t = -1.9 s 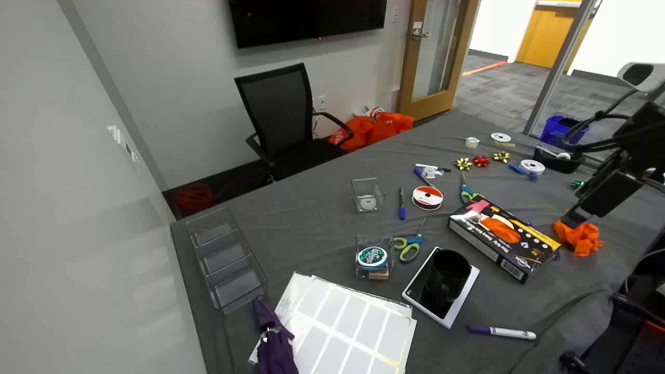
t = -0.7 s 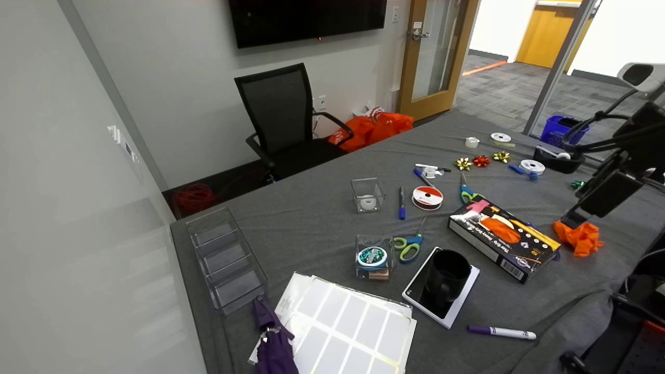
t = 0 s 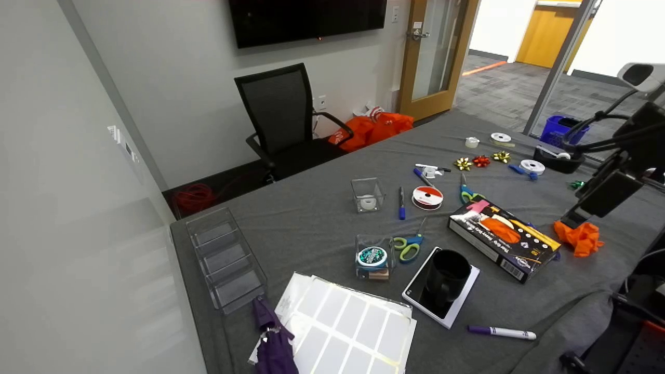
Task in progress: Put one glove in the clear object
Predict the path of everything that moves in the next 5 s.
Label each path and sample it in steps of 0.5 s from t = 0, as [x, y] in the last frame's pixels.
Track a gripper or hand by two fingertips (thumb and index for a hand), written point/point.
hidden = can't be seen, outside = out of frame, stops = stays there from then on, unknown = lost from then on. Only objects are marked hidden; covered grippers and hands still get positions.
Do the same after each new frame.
black robot gripper: [574, 228]/[562, 219] [574, 228]/[562, 219] [574, 228]/[562, 219] [568, 238]/[557, 228] [563, 249]/[551, 238] [558, 257]/[546, 244] [550, 255]/[541, 241] [544, 251]/[537, 236] [540, 244]/[537, 229] [540, 218]/[541, 208] [553, 207]/[550, 198]

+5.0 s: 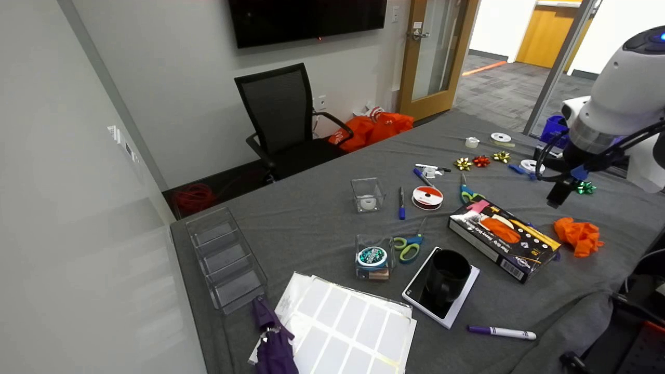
orange glove: [584, 242] [584, 242] [584, 242] [584, 242] [584, 243] [584, 246] [584, 249] [586, 251] [587, 254] [583, 256] [569, 258]
black robot gripper: [553, 207]/[550, 198] [557, 208]/[553, 199] [571, 215]/[567, 207] [586, 224]/[581, 215] [593, 231]/[589, 222] [576, 237]/[576, 227] [562, 242]/[565, 232] [565, 242]/[567, 233] [567, 242]/[569, 235] [563, 241]/[565, 235] [548, 239]/[548, 234]

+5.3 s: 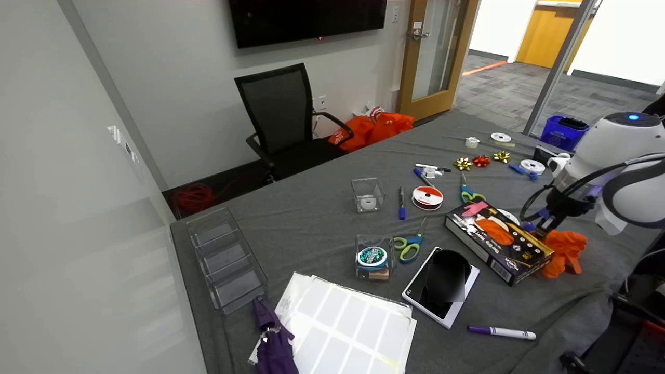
orange glove: [562, 244] [565, 229] [583, 204] [566, 191] [543, 190] [500, 183] [438, 169] [398, 156] [382, 151] [379, 155] [362, 165]
black robot gripper: [538, 237]/[536, 234] [561, 219]/[559, 216] [587, 186]/[584, 184] [565, 170]/[561, 167] [539, 167]/[535, 165] [498, 159]/[494, 156] [438, 145]/[434, 143] [398, 135]/[395, 133] [381, 130]/[378, 128] [378, 136]/[375, 134] [362, 146]/[359, 144]
person's hand: outside outside outside outside outside [625, 123]/[615, 128] [609, 125]/[598, 130] [625, 117]/[615, 123] outside [653, 127]/[641, 135] [645, 137]/[634, 144]

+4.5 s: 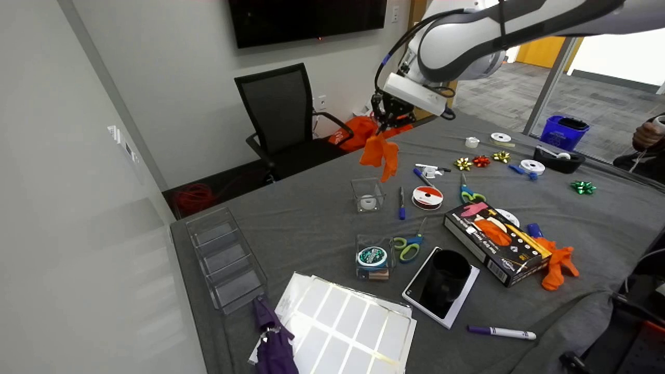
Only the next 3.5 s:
orange glove: [380, 155] [363, 165] [363, 170] [365, 175] [367, 181] [365, 181] stops
black robot gripper: [379, 135]/[376, 133] [363, 146]/[361, 144] [362, 154]/[359, 152] [362, 162]/[359, 160] [363, 170]/[359, 168] [363, 162]/[360, 157] [364, 153]/[360, 146] [365, 144]/[361, 135]

